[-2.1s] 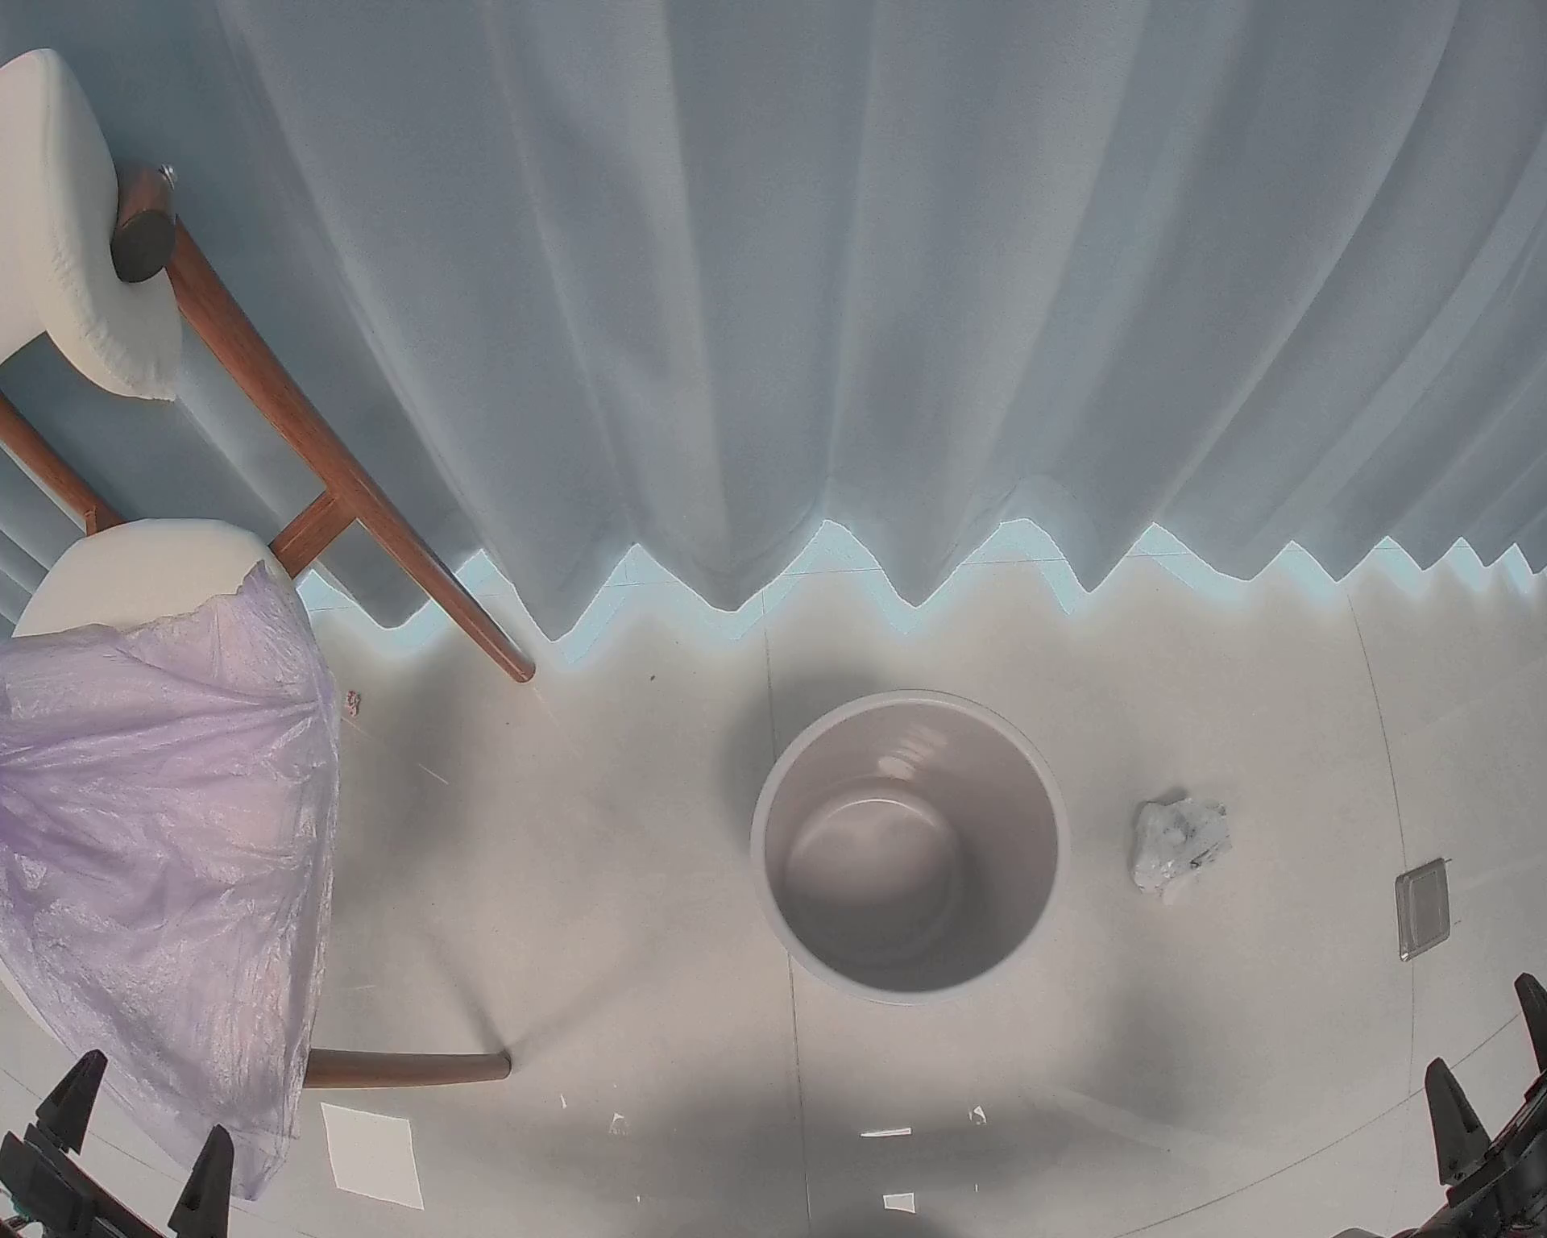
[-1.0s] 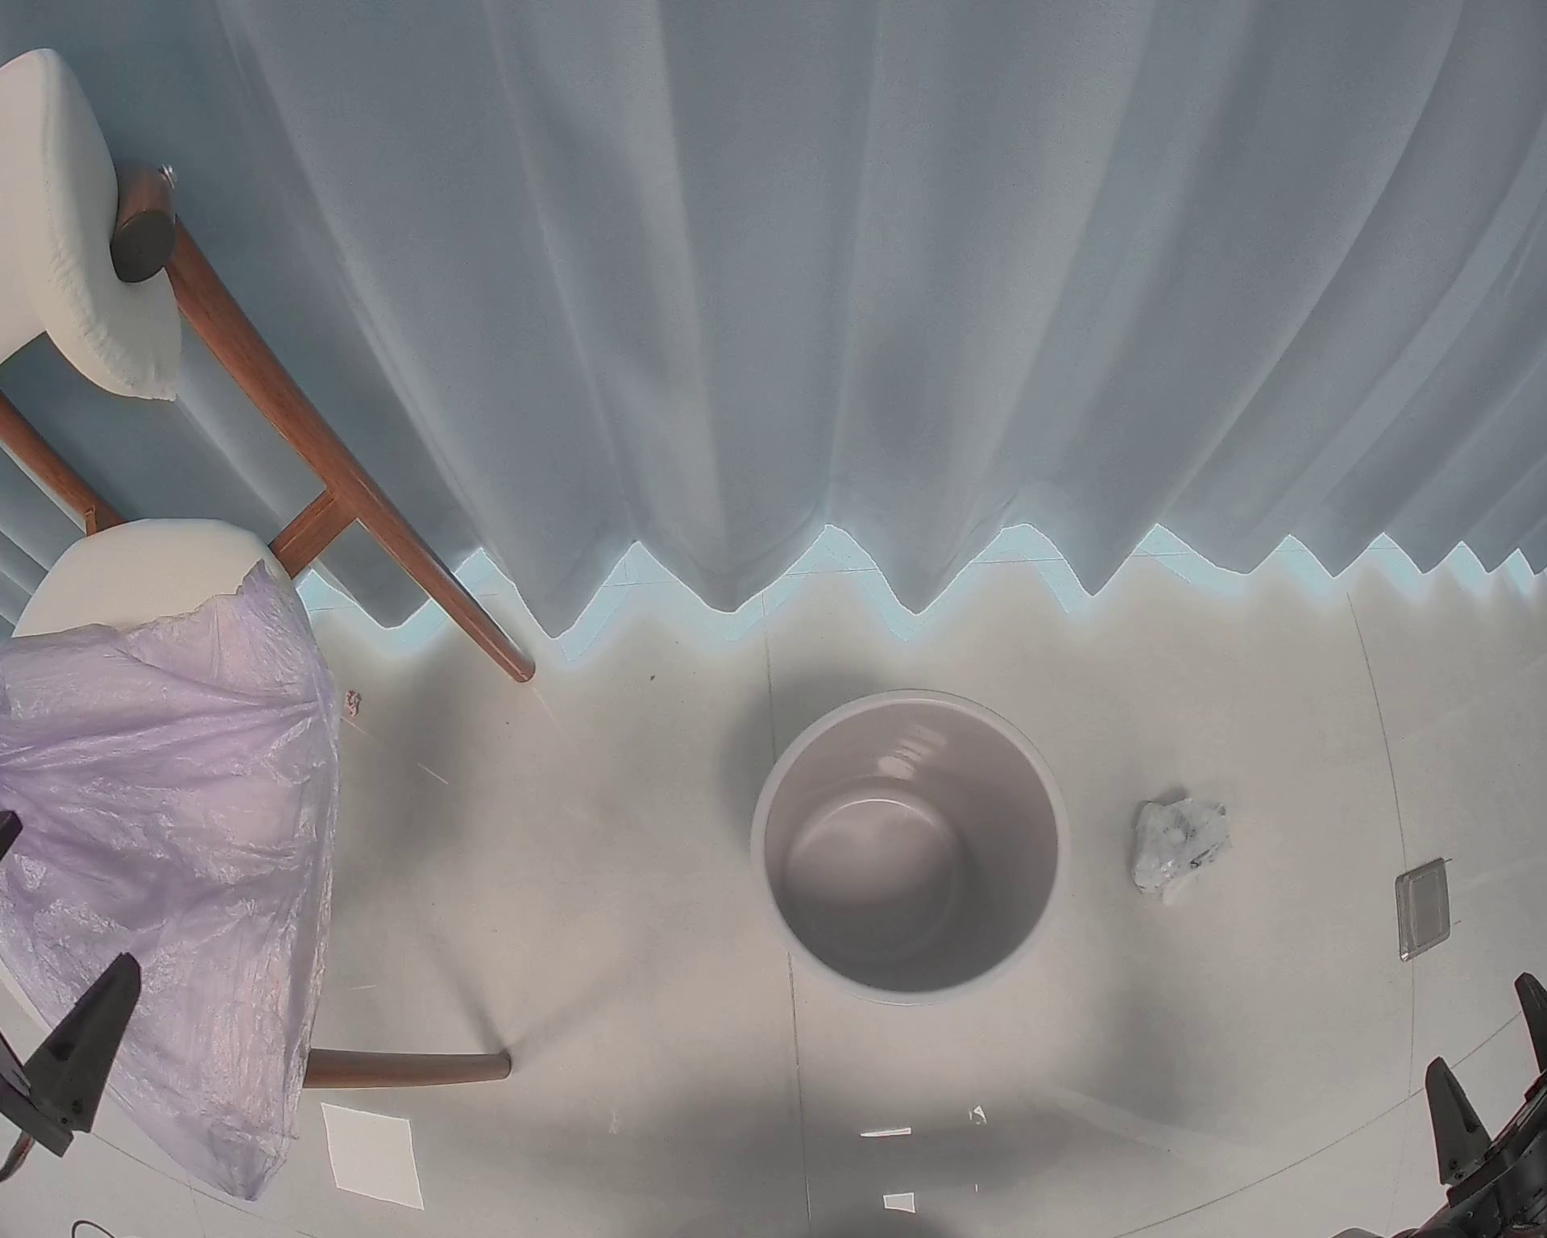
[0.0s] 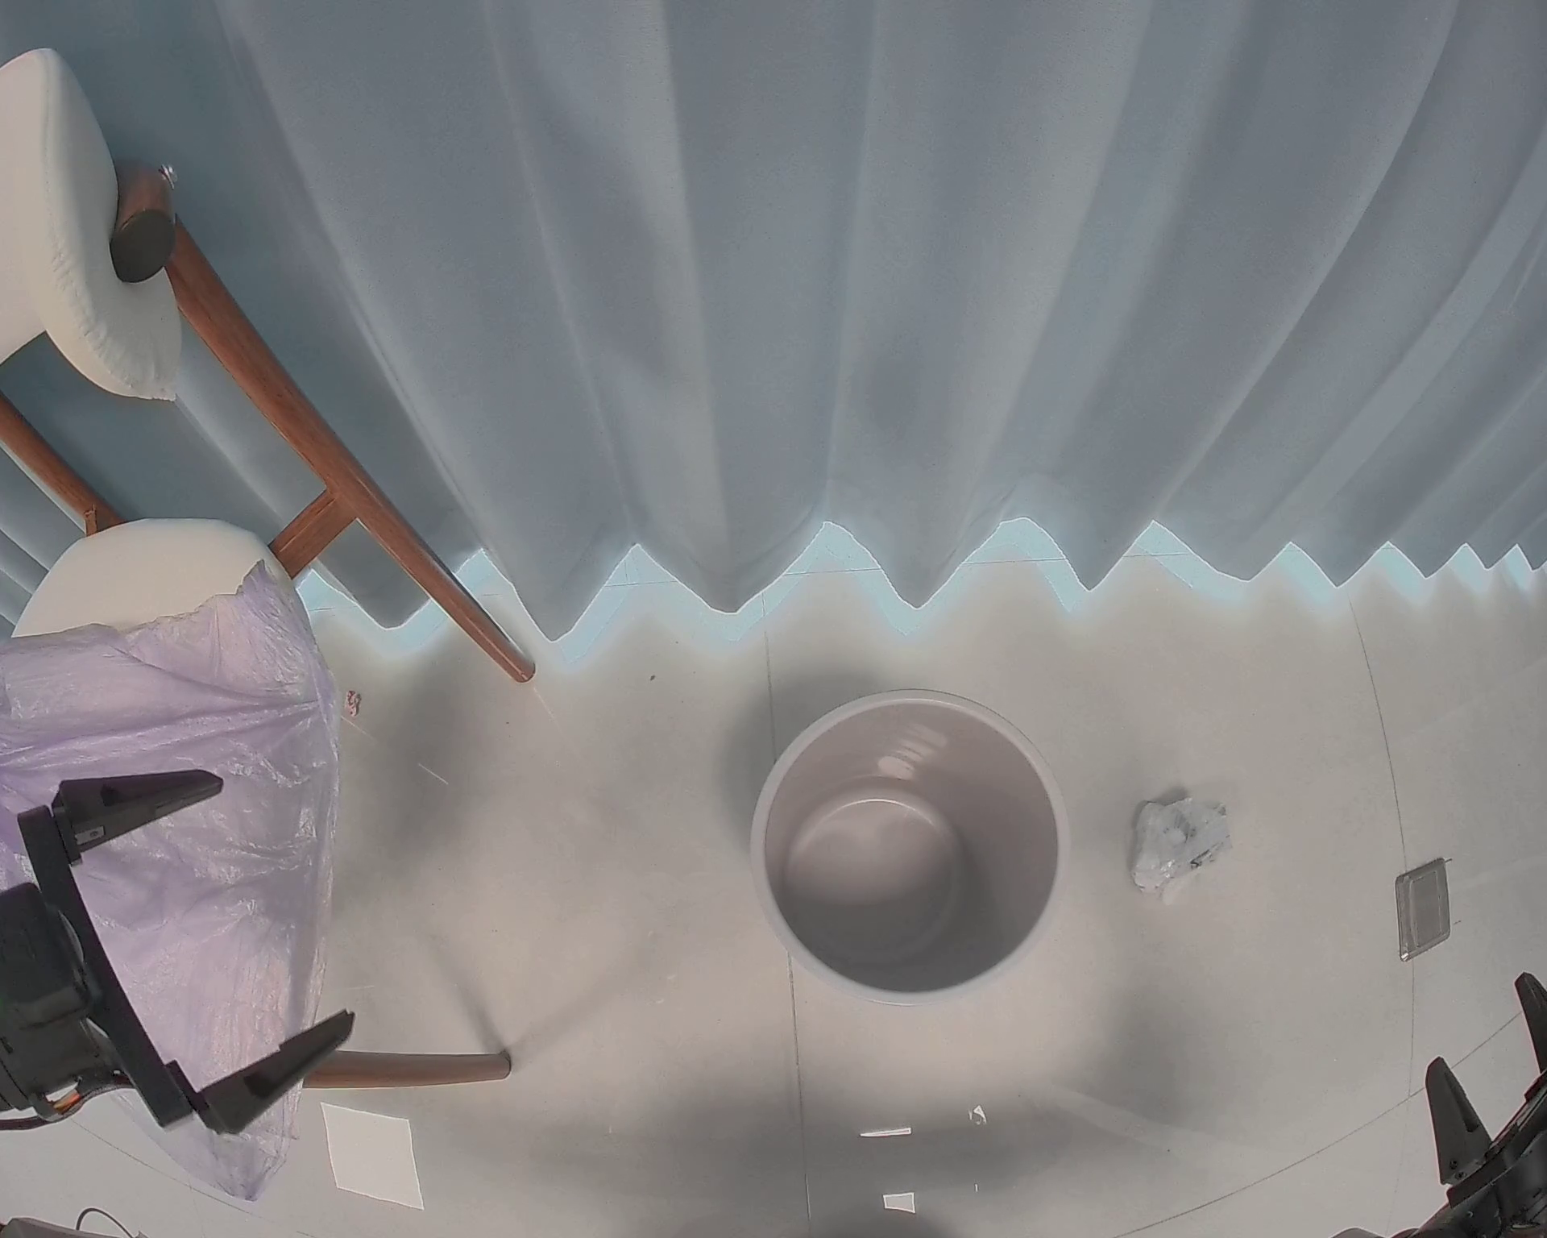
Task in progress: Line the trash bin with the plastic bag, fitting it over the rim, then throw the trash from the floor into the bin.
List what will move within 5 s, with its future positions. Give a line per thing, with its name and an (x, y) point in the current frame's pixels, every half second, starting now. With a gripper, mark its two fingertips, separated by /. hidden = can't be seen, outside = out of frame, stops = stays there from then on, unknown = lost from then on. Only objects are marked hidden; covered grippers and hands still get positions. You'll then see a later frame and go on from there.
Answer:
purple plastic bag: (174, 846) (174, 846) (174, 846) (174, 846) (174, 846) (174, 846) (175, 846) (187, 844) (221, 835) (287, 838) (353, 841)
robot's left gripper: (211, 783)/(337, 1010) (170, 733)/(307, 931) (171, 769)/(302, 943) (203, 787)/(330, 952) (207, 822)/(340, 963) (197, 829)/(324, 962) (193, 832)/(290, 927) (256, 871)/(263, 878) (314, 817)/(323, 822) (422, 846)/(430, 852) (476, 842)/(483, 847)

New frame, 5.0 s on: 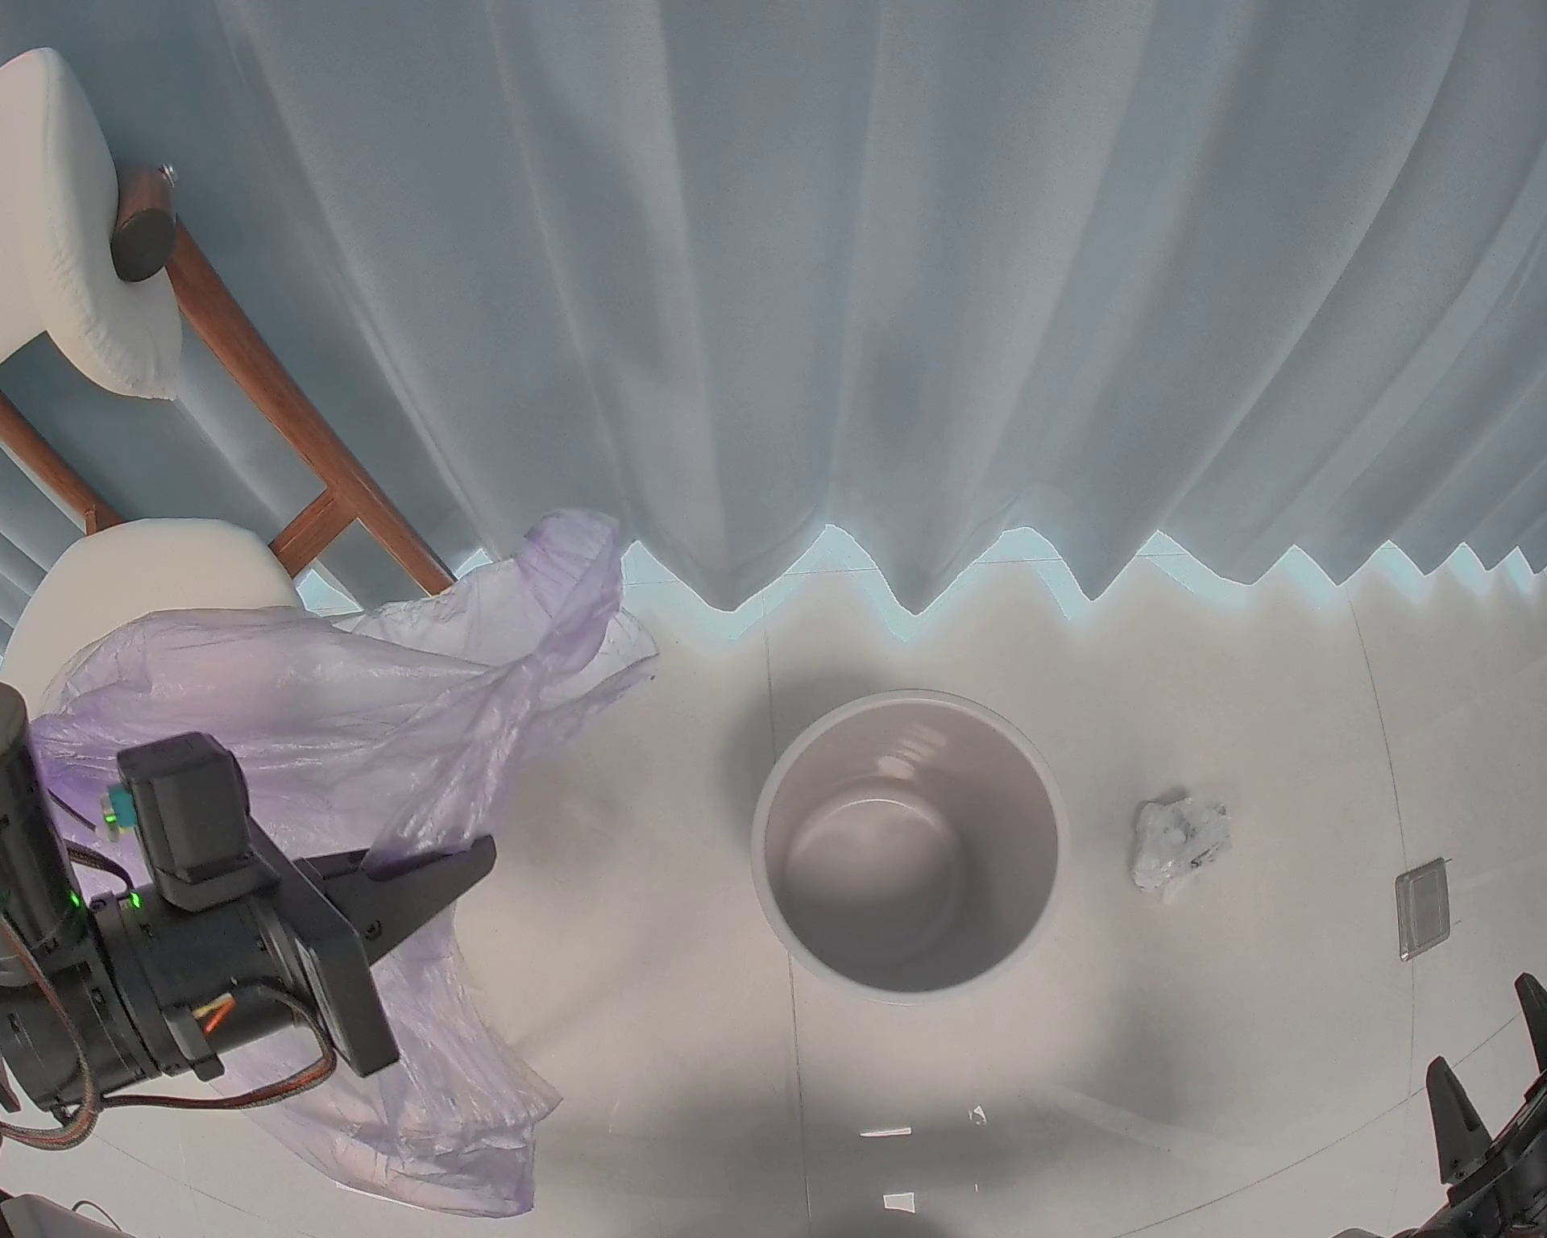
purple plastic bag: (353, 841) (375, 827) (398, 812) (435, 796) (530, 773) (662, 757) (829, 750) (952, 754) (963, 765) (968, 781) (948, 817)
robot's left gripper: (476, 842)/(483, 847) (455, 796)/(462, 798) (465, 836)/(470, 841) (521, 765)/(524, 771) (641, 641)/(646, 646) (840, 620)/(849, 624) (997, 589)/(1008, 593) (1055, 606)/(1066, 609) (1048, 623)/(1059, 627) (1038, 651)/(1048, 655) (1029, 694)/(1038, 698)

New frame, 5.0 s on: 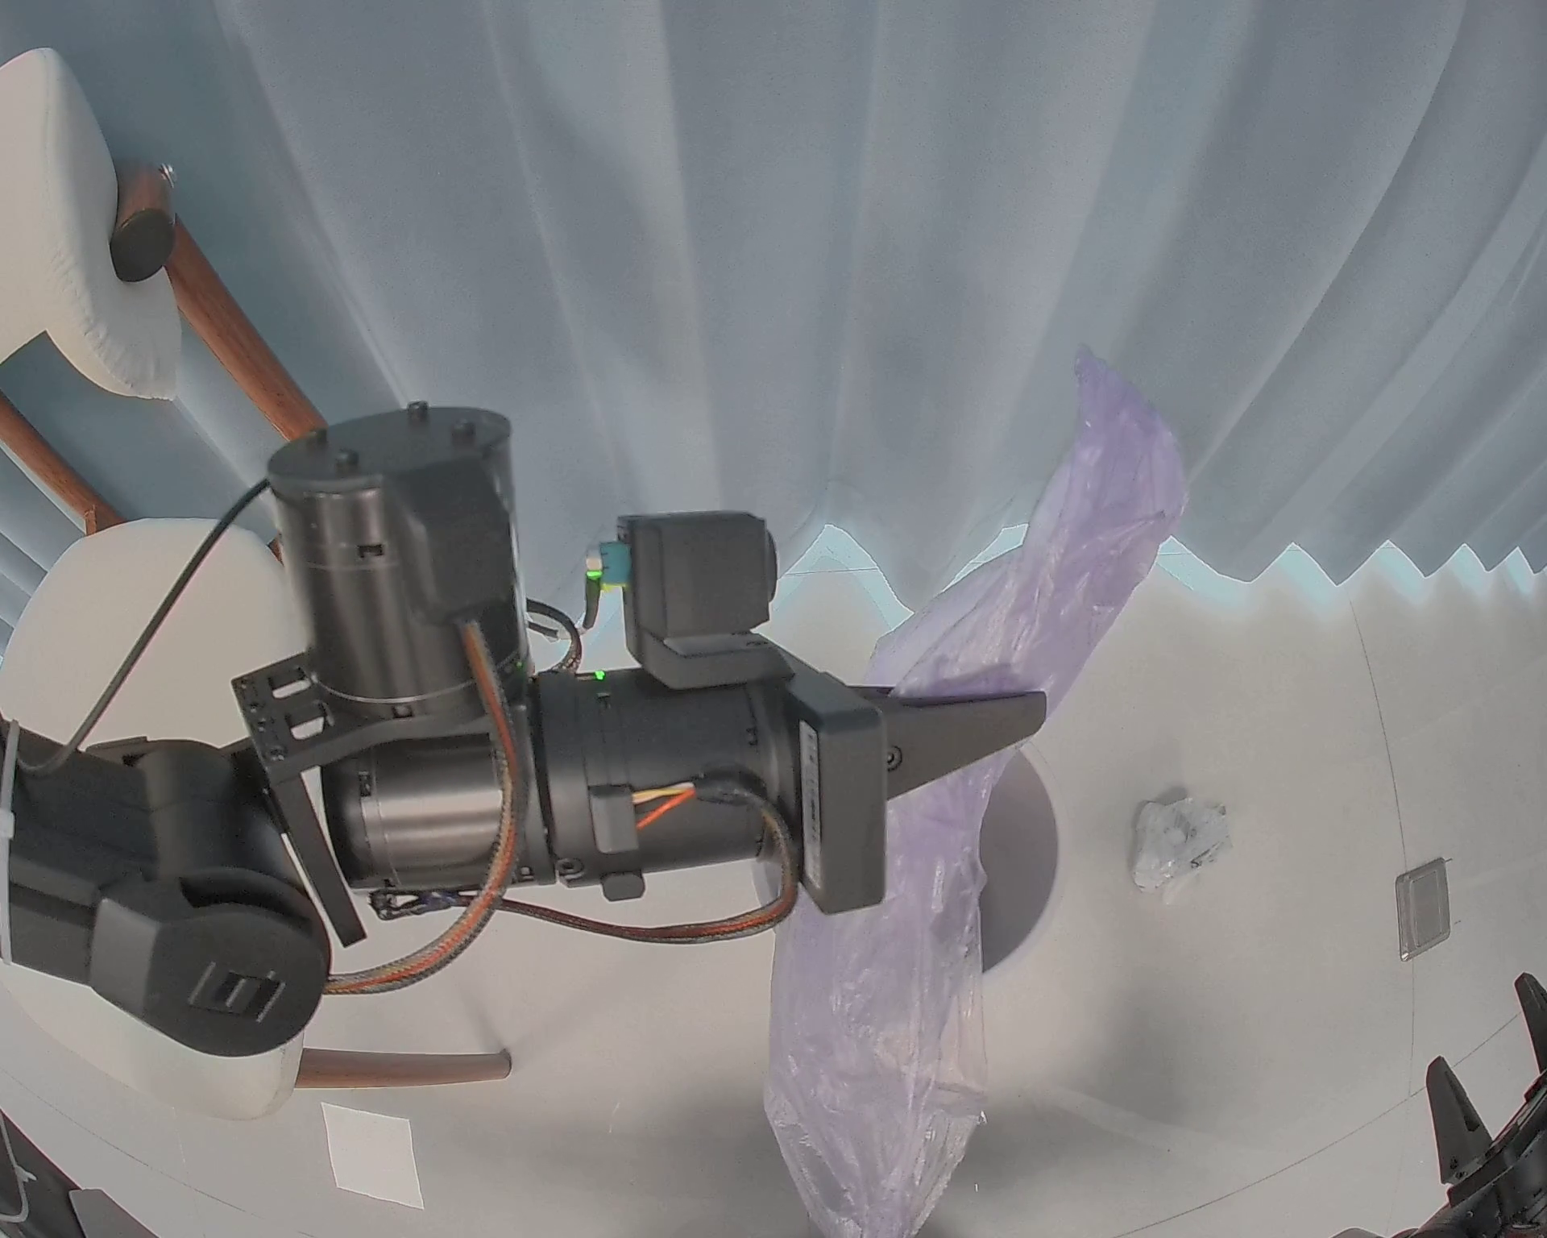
purple plastic bag: (948, 817) (945, 846) (948, 846) (944, 839) (935, 848) (925, 857) (922, 860) (919, 863) (928, 870) (938, 883) (937, 888)
robot's left gripper: (1029, 694)/(1038, 698) (1019, 726)/(1027, 729) (1010, 724)/(1017, 727) (998, 726)/(1005, 728) (986, 742)/(992, 744) (976, 754)/(982, 756) (976, 772)/(983, 774) (972, 781)/(979, 783) (979, 789)/(985, 791) (973, 811)/(979, 812) (942, 829)/(948, 831)

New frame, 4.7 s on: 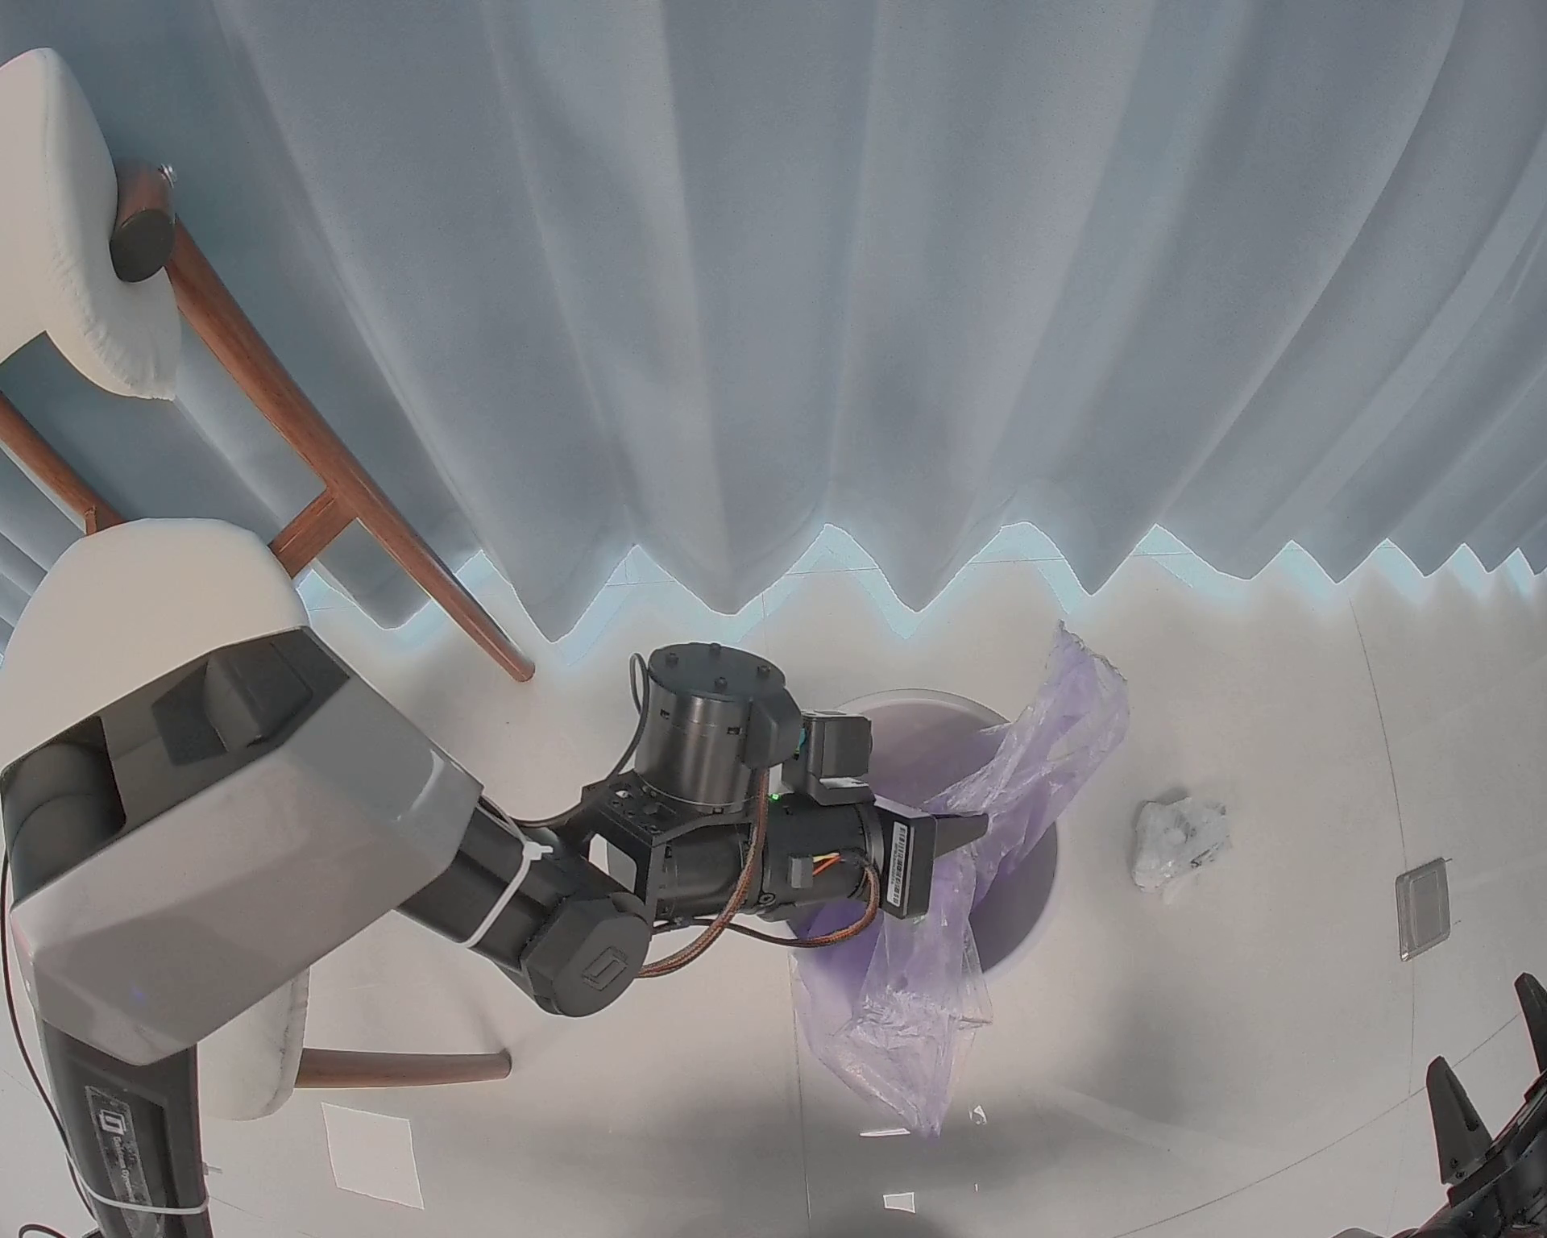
purple plastic bag: (943, 885) (933, 890) (940, 894) (947, 898) (956, 901) (962, 902) (970, 903) (979, 904) (987, 906) (991, 911) (996, 917)
robot's left gripper: (977, 812)/(983, 814) (941, 824)/(948, 826) (957, 828)/(964, 832) (982, 867)/(989, 871) (1005, 871)/(1012, 875) (1024, 872)/(1031, 877) (1025, 876)/(1032, 881) (1028, 883)/(1035, 887) (1038, 892)/(1045, 896) (1043, 899)/(1049, 904) (1058, 923)/(1064, 928)
robot's right gripper: (1432, 1070)/(1513, 990) (1432, 1070)/(1513, 990) (1432, 1071)/(1512, 990) (1430, 1073)/(1513, 989) (1441, 1061)/(1525, 976) (1482, 1037)/outside (1511, 965)/(1540, 905) (1486, 877)/(1494, 873) (1415, 858)/(1418, 894) (1349, 882)/(1371, 922) (1278, 855)/(1324, 908)

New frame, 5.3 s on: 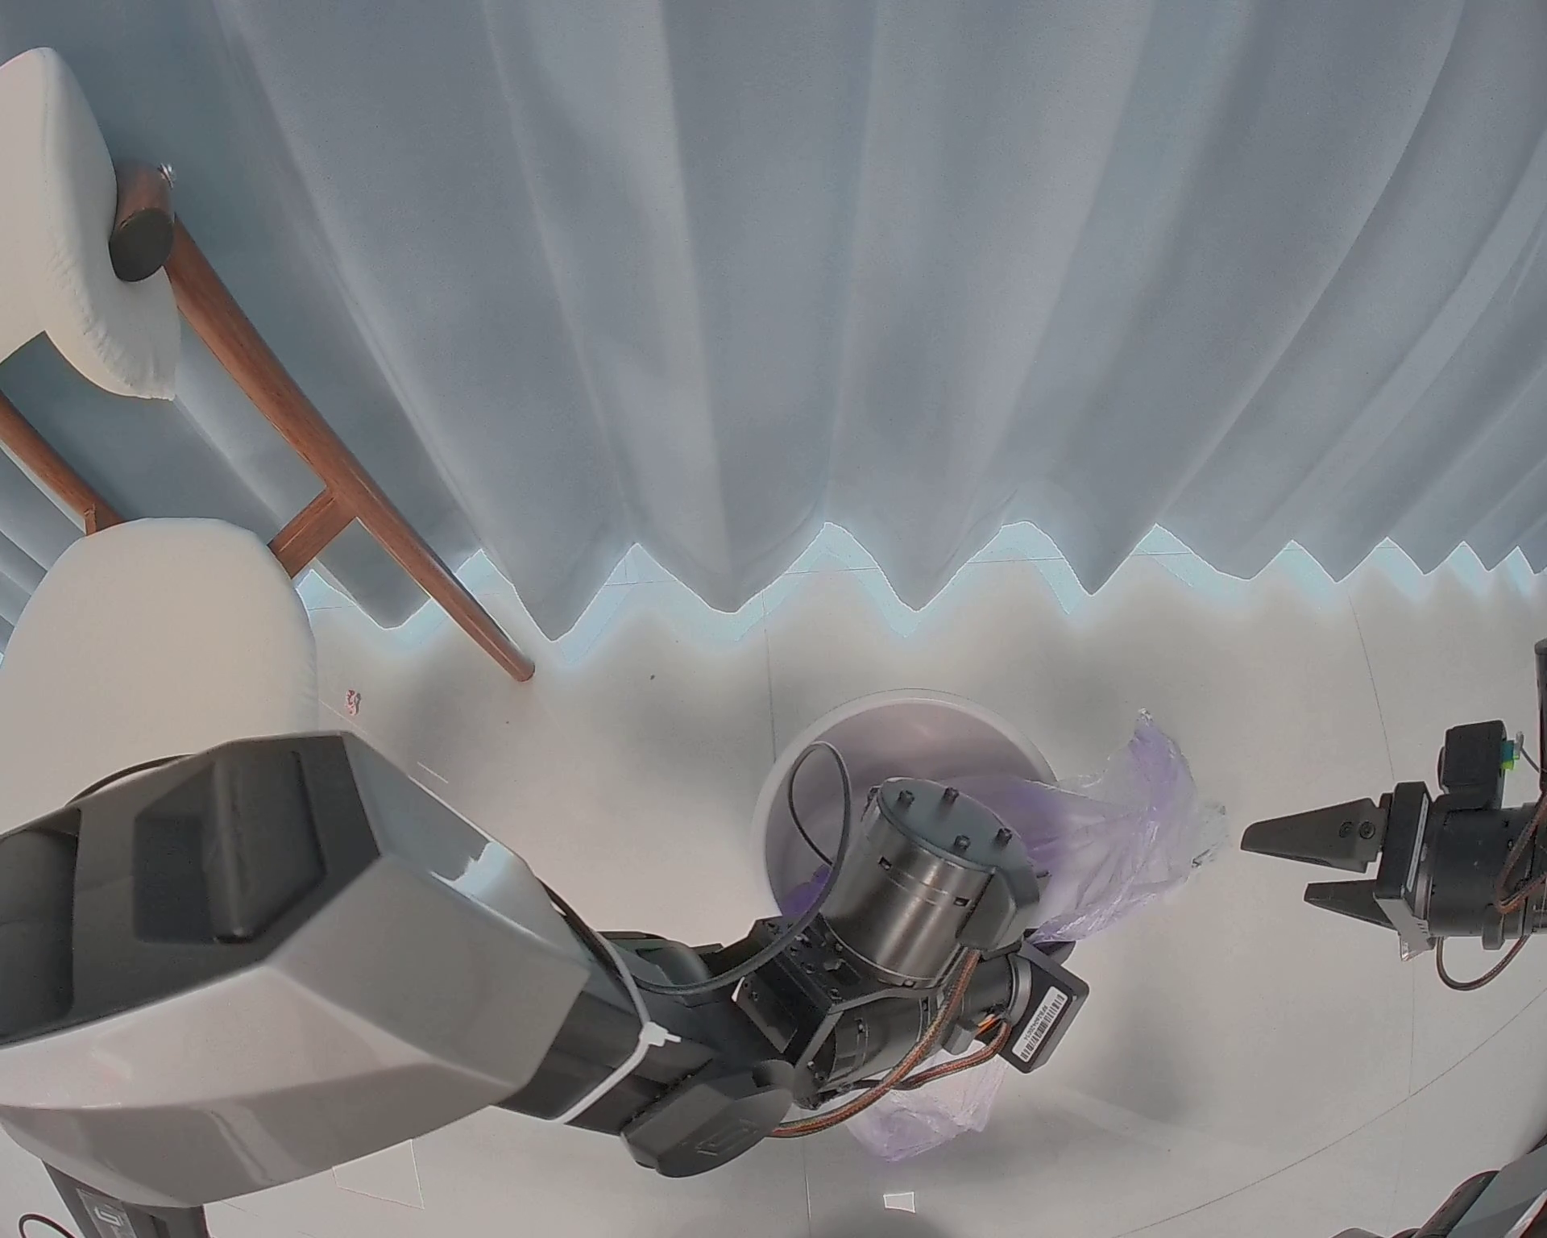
robot's left gripper: (1063, 932)/(1069, 936) (1062, 935)/(1069, 939) (1061, 930)/(1067, 934) (1057, 927)/(1064, 931) (1062, 918)/(1069, 922) (1058, 914)/(1065, 918) (1062, 910)/(1069, 914) (1077, 912)/(1084, 916) (1061, 923)/(1068, 927) (1056, 901)/(1063, 905) (1078, 874)/(1086, 876)
robot's right gripper: (1248, 852)/(1308, 906) (1209, 852)/(1281, 902) (1179, 853)/(1258, 902) (1151, 833)/(1233, 883) (1133, 841)/(1217, 890) (1118, 859)/(1205, 902) (1106, 864)/(1193, 906) (1146, 871)/(1152, 874) (1143, 847)/(1148, 849) (1128, 848)/(1134, 850) (1101, 824)/(1106, 825)

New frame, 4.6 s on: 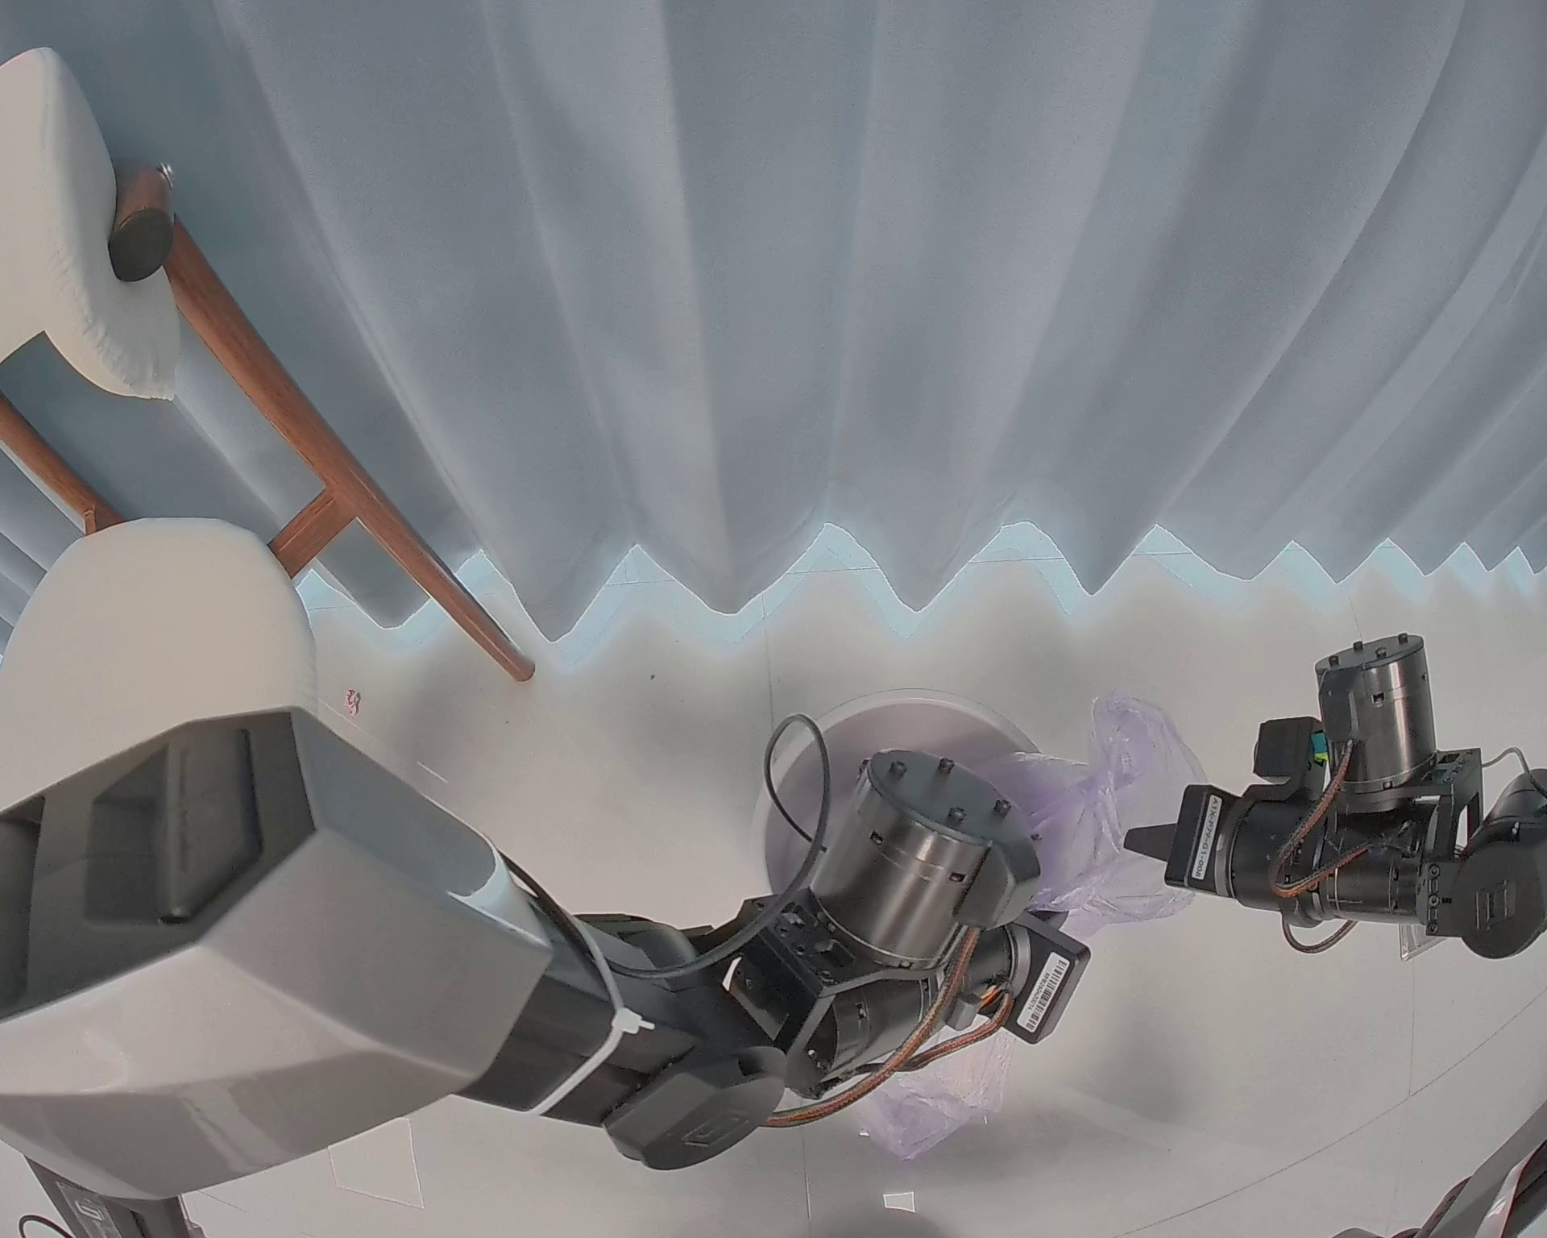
purple plastic bag: (1006, 909) (998, 904) (991, 900) (995, 931) (1003, 962) (1009, 977) (1002, 969) (991, 964) (981, 959) (958, 912) (914, 837)
robot's left gripper: (1056, 898)/(1063, 902) (1068, 859)/(1076, 862) (1064, 840)/(1073, 843) (1054, 817)/(1063, 820) (1086, 894)/(1095, 897) (1084, 890)/(1092, 892) (1083, 866)/(1092, 868) (1067, 881)/(1075, 883) (1044, 874)/(1053, 875) (1024, 835)/(1033, 835) (919, 751)/(928, 750)
robot's right gripper: (1129, 850)/(1134, 851) (1093, 814)/(1098, 816) (1085, 816)/(1090, 818) (1082, 819)/(1088, 820) (1082, 821)/(1088, 823) (1079, 813)/(1085, 815) (1071, 812)/(1077, 813) (1065, 802)/(1071, 804) (1062, 804)/(1068, 806) (1059, 788)/(1065, 790) (1042, 702)/(1047, 705)

